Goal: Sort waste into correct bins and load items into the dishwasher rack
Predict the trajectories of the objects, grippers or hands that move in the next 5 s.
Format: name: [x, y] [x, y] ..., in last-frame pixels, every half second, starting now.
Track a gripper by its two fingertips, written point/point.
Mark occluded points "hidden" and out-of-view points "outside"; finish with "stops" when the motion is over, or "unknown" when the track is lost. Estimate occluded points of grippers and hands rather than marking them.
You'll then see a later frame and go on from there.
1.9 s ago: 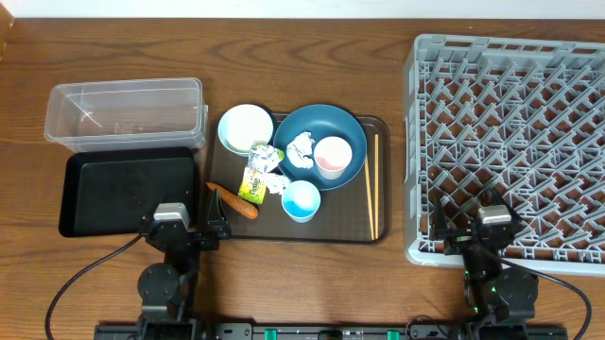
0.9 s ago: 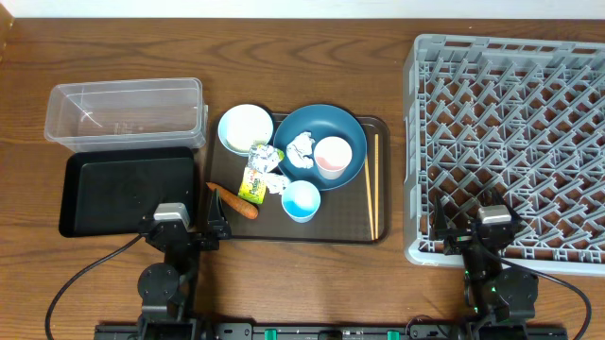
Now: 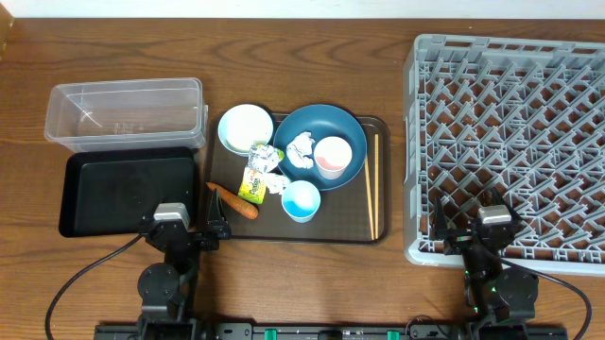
robot's left gripper: [166, 196]/[214, 192] [172, 207]/[218, 200] [161, 194]/[212, 184] [157, 197]/[210, 186] [202, 141]/[247, 129] [246, 159]/[283, 156] [255, 162]/[277, 160] [249, 157]/[283, 155] [264, 152]/[299, 156] [275, 160]/[280, 161] [237, 125]/[238, 125]
robot's right gripper: [437, 196]/[490, 190] [442, 195]/[495, 192] [449, 171]/[505, 169] [435, 162]/[488, 153] [436, 161]/[489, 152] [436, 163]/[489, 154] [436, 165]/[489, 156] stops

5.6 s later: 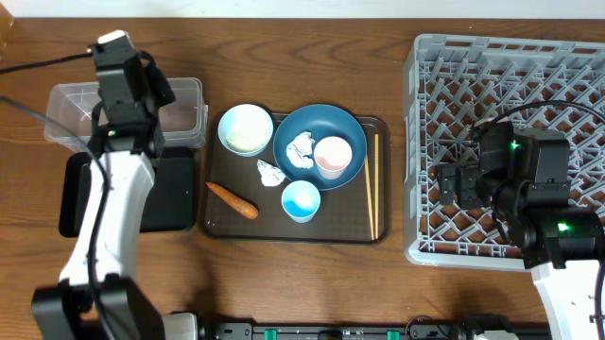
small crumpled white napkin: [270, 174] [271, 175] [271, 175] [272, 176] [274, 177] [274, 178] [274, 177] [276, 182] [249, 167] hidden [140, 132]
robot's left gripper: [137, 74]/[139, 73] [151, 98]/[170, 90] [239, 159]/[256, 151] [253, 181]/[268, 171] [254, 185]/[269, 175] [264, 184]/[275, 178] [262, 181]/[277, 173] [271, 186]/[273, 184] [253, 170]/[254, 170] [135, 110]/[142, 103] [131, 108]/[146, 94]

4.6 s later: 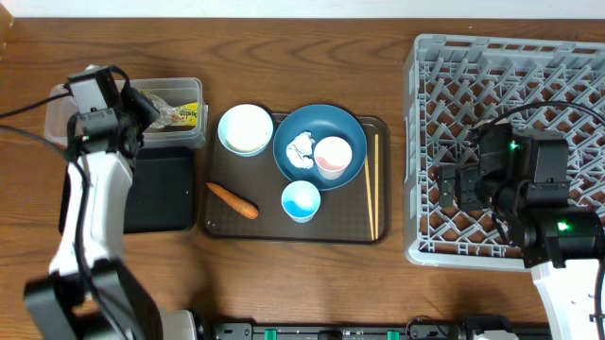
robot's left gripper: [128, 114]/[141, 102] [145, 108]/[160, 95] [261, 125]/[281, 122] [292, 142]/[312, 143] [291, 148]/[312, 149] [300, 147]/[301, 147] [262, 102]/[263, 102] [269, 113]/[283, 113] [289, 146]/[306, 147] [292, 151]/[294, 151] [260, 106]/[261, 106]

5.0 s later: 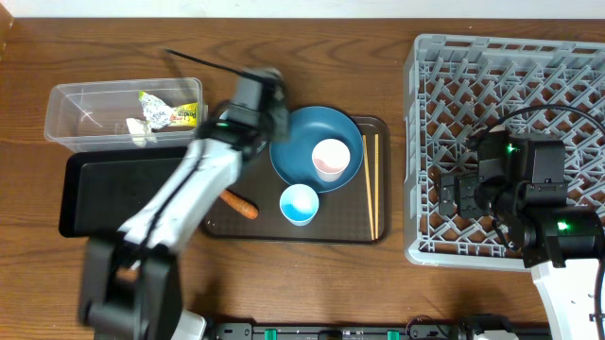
pink cup: [331, 160] [331, 160] [331, 160] [331, 160] [331, 161] [316, 139] [310, 98] [337, 114] [358, 127] stops
robot's left gripper: [269, 113]/[270, 113] [143, 98]/[154, 93] [179, 107]/[199, 99] [297, 141]/[317, 143] [312, 163]/[320, 164] [300, 144]/[301, 144] [289, 101]/[290, 100] [318, 121]/[318, 121] [344, 136]/[344, 135] stops
robot's right gripper: [435, 182]/[487, 174] [435, 182]/[487, 175] [435, 182]/[487, 174] [435, 182]/[487, 174] [435, 183]/[487, 175] [436, 165]/[489, 158] [379, 128]/[408, 108] [370, 149]/[368, 120] [371, 144]/[368, 114] [364, 144]/[361, 119] [364, 140]/[362, 121]

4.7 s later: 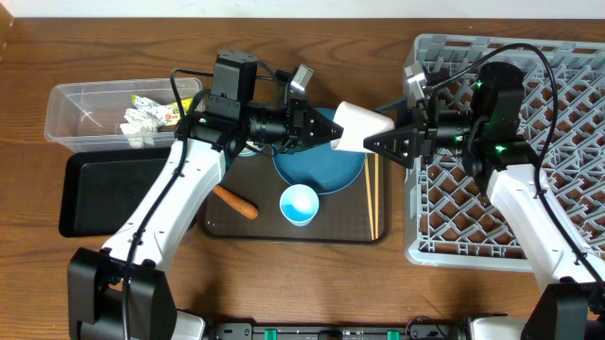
pink cup: [362, 128] [363, 121] [385, 121] [477, 149] [575, 192] [586, 207] [577, 211] stops
light blue cup: [299, 205] [299, 205] [299, 205] [299, 205] [299, 205] [299, 205] [299, 205] [299, 205] [299, 205] [298, 211] [296, 219]
robot's left gripper: [342, 132]/[343, 132] [339, 131]/[343, 128] [271, 141]/[279, 137] [242, 141]/[252, 138] [240, 142]/[250, 139] [240, 145]/[250, 142] [239, 150]/[251, 146] [256, 185]/[273, 184] [263, 207]/[281, 208] [275, 210]/[288, 212] [280, 216]/[281, 216]
robot's right gripper: [364, 142]/[361, 120] [363, 138]/[362, 120] [378, 114]/[390, 110] [483, 145]/[514, 156] [592, 182]/outside [587, 193]/outside [571, 182]/outside [527, 132]/[569, 158] [458, 135]/[504, 143] stops

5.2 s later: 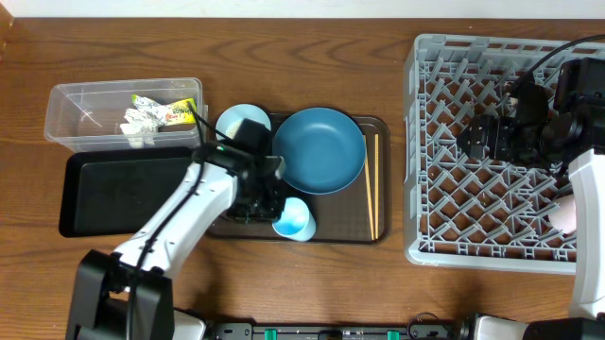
light blue cup: [293, 219] [307, 106] [332, 111] [338, 118] [338, 119] [349, 114] [452, 136] [555, 158] [602, 170] [603, 175] [603, 181]
robot's left gripper: [274, 217]/[275, 217] [288, 110]/[288, 110] [312, 120]/[313, 119] [318, 125]/[318, 125] [318, 125]/[318, 124] [302, 112]/[306, 106] [271, 141]/[284, 134] [247, 144]/[265, 141] [244, 153]/[261, 151] stops
robot's right gripper: [458, 140]/[505, 147] [427, 112]/[460, 104] [353, 135]/[360, 94] [340, 140]/[344, 99] [335, 139]/[337, 108] [351, 128]/[365, 111] [464, 111]/[491, 111] [585, 151]/outside [603, 159]/outside outside outside

